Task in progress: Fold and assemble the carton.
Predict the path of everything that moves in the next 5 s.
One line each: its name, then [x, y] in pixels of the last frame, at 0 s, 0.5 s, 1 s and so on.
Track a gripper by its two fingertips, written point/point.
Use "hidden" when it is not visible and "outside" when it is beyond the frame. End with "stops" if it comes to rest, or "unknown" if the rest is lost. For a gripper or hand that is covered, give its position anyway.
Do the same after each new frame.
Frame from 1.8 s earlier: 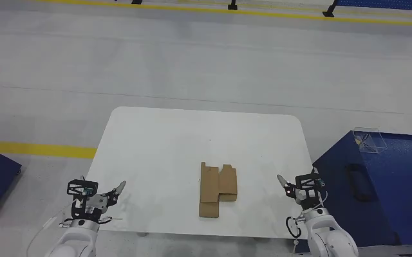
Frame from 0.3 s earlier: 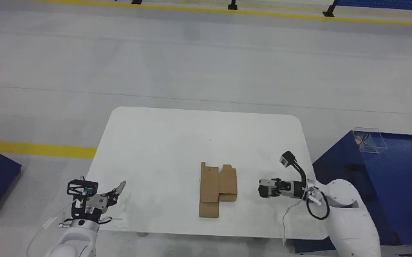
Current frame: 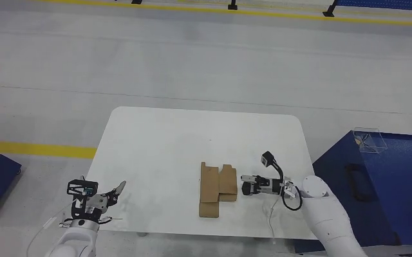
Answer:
brown cardboard carton: [216, 188] [216, 188] [216, 188] [215, 167] [221, 160] [231, 162] [241, 165] [223, 159] [237, 136] [208, 159] [223, 144]
robot's right gripper: [242, 177]/[242, 189] [233, 181]/[239, 189] [228, 182]/[232, 188] [225, 170]/[225, 170] [244, 171]/[244, 171] [245, 179]/[244, 179] [259, 162]/[258, 162] [229, 168]/[229, 169] [239, 152]/[239, 153] [233, 169]/[233, 169] [249, 160]/[249, 159]

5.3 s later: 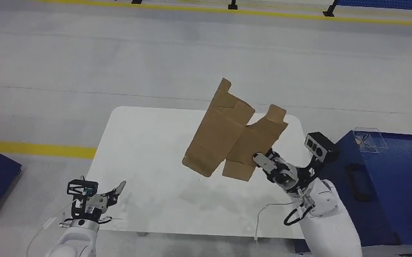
brown cardboard carton: [232, 136] [260, 124] [229, 167] [228, 168] [224, 164] [221, 160] [222, 158] [244, 157] [236, 150] [257, 146] [238, 157]
robot's right gripper: [254, 155]/[253, 154] [285, 139]/[286, 138] [249, 183]/[249, 183] [279, 176]/[280, 175] [254, 167]/[254, 166] [237, 177]/[237, 177] [238, 172]/[237, 172] [251, 169]/[251, 170] [238, 161]/[238, 161] [282, 163]/[281, 163] [242, 183]/[241, 182]

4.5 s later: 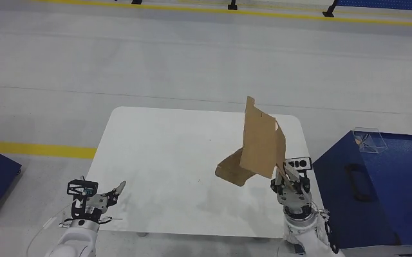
brown cardboard carton: [257, 146] [238, 157] [219, 170] [201, 191] [189, 205] [189, 206] [195, 191] [204, 184] [213, 189] [221, 193] [196, 214]
robot's left gripper: [84, 178]/[126, 183] [84, 178]/[126, 183] [107, 180]/[142, 184] [161, 195]/[159, 184] [174, 197]/[177, 192] [177, 195]/[177, 195] [178, 180]/[178, 180] [195, 181]/[195, 181] [193, 177]/[192, 177] [167, 163]/[140, 160] [168, 163]/[128, 159]
robot's right gripper: [282, 163]/[281, 163] [242, 183]/[241, 182] [236, 182]/[235, 182] [217, 200]/[216, 200] [210, 207]/[209, 207] [218, 208]/[204, 212] [233, 214]/[213, 197] [226, 228]/[223, 192] [215, 215]/[215, 205] [222, 205]/[222, 205] [206, 229]/[206, 229]

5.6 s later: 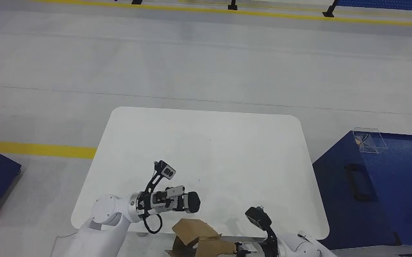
brown cardboard carton: [200, 243] [204, 235] [208, 228] [215, 220] [215, 220] [208, 229] [210, 229] [209, 223] [211, 204] [213, 193] [212, 192]
robot's left gripper: [201, 201]/[182, 187] [211, 216]/[194, 197] [208, 199]/[184, 181] [188, 190]/[194, 186] [171, 202]/[193, 208] [174, 209]/[203, 222] [182, 211]/[209, 226] [199, 217]/[201, 218] [210, 193]/[210, 193] [212, 189]/[212, 189] [212, 189]/[212, 189]
robot's right gripper: outside [221, 242]/[221, 241] [222, 235]/[222, 235] [230, 220]/[230, 219] [227, 227]/[227, 227] [218, 244]/[218, 244] [221, 240]/[221, 240] [221, 237]/[221, 236] [249, 223]/[236, 201] [252, 226]/[237, 200] [252, 226]/[237, 200]

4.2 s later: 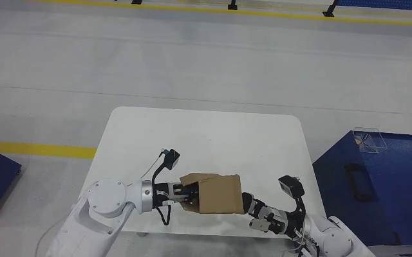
brown cardboard carton: [214, 193] [213, 192] [212, 192] [212, 190] [216, 187] [220, 185] [222, 182] [221, 181] [219, 179] [220, 183] [222, 196]
robot's left gripper: [212, 189]/[212, 189] [212, 189]/[212, 189] [212, 189]/[212, 189] [209, 181]/[209, 180] [222, 189]/[222, 188] [228, 197]/[228, 197] [227, 196]/[227, 196] [223, 191]/[223, 191] [223, 193]/[223, 192] [223, 196]/[223, 196] [227, 212]/[228, 211]
robot's right gripper: [252, 226]/[237, 200] [252, 226]/[237, 200] [252, 226]/[237, 200] [266, 207]/[252, 183] [269, 188]/[270, 170] [253, 193]/[262, 172] [231, 208]/[245, 183] [246, 201]/[254, 174] [234, 200]/[244, 173] [245, 189]/[257, 167] [237, 187]/[250, 165]

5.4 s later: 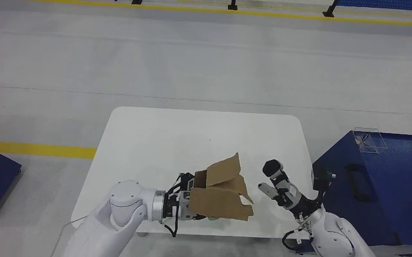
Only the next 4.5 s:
brown cardboard carton: [220, 193] [223, 197] [224, 197] [222, 193] [216, 183] [214, 182] [216, 184] [217, 186] [216, 183] [211, 174]
robot's left gripper: [224, 206]/[224, 206] [228, 211]/[228, 211] [229, 212]/[229, 212] [228, 207]/[228, 207] [223, 196]/[223, 195] [223, 197]/[223, 197] [222, 199]/[222, 198] [224, 201]/[224, 201] [224, 200]/[224, 199] [221, 187]/[221, 186]
robot's right gripper: [260, 187]/[266, 162] [247, 197]/[258, 169] [241, 195]/[252, 169] [241, 191]/[252, 167] [248, 194]/[258, 171] [228, 203]/[240, 179] [246, 190]/[256, 167] [230, 186]/[244, 164] [229, 183]/[242, 162] [237, 182]/[250, 160]

